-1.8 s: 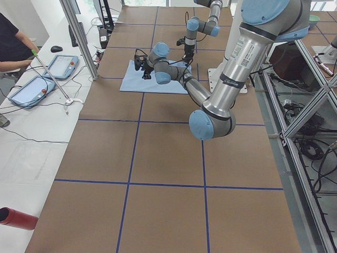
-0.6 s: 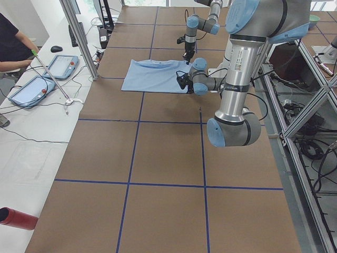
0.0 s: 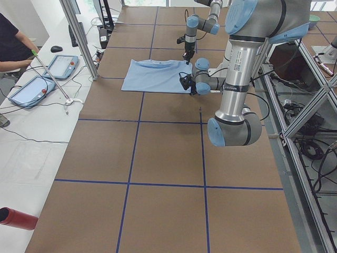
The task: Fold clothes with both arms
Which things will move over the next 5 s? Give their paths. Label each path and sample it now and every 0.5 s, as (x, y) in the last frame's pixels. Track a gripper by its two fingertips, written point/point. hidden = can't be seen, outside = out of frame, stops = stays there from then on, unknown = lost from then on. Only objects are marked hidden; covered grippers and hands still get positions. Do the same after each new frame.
light blue garment: (156, 77) (157, 77) (157, 77) (159, 77) (167, 77) (163, 77) (159, 79) (156, 79) stops
robot's left gripper: (191, 94)/(187, 89) (191, 94)/(188, 89) (193, 93)/(192, 91) (194, 87)/(194, 87) (205, 75)/(204, 75) (185, 66)/(184, 66) (162, 69)/(162, 69) (154, 75)/(154, 74) (144, 82)/(144, 82) (125, 90)/(125, 85) (132, 83)/(132, 78)
robot's right gripper: (188, 65)/(188, 64) (188, 65)/(188, 64) (188, 64)/(188, 64) (189, 63)/(189, 63) (192, 58)/(193, 58) (180, 51)/(180, 51) (161, 51)/(161, 51) (152, 55)/(153, 55) (144, 59)/(145, 59) (130, 59)/(137, 57) (136, 52)/(144, 50)

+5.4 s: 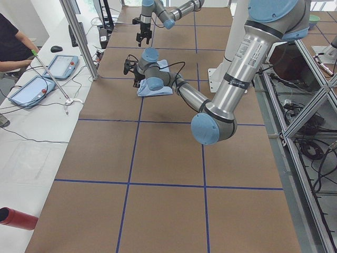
robot's left gripper: (134, 89)/(135, 84) (134, 95)/(135, 89) (134, 95)/(135, 90) (134, 95)/(135, 89) (134, 94)/(136, 89) (139, 89)/(140, 84) (130, 100)/(133, 95) (117, 130)/(122, 123) (118, 159)/(127, 144) (128, 177)/(137, 160) (128, 176)/(137, 159)
robot's right gripper: (142, 46)/(148, 43) (151, 54)/(153, 52) (155, 66)/(155, 66) (148, 71)/(148, 71) (135, 61)/(135, 61) (133, 48)/(133, 48) (143, 29)/(143, 29) (152, 11)/(152, 10) (161, 7)/(162, 4) (165, 7)/(166, 2) (167, 7)/(168, 3)

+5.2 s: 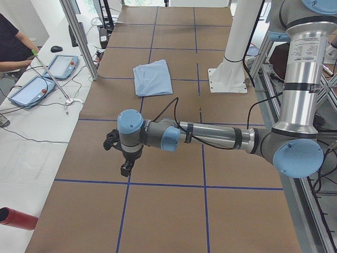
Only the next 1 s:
robot's left gripper: (129, 174)/(138, 157) (135, 172)/(142, 154) (136, 171)/(143, 154)

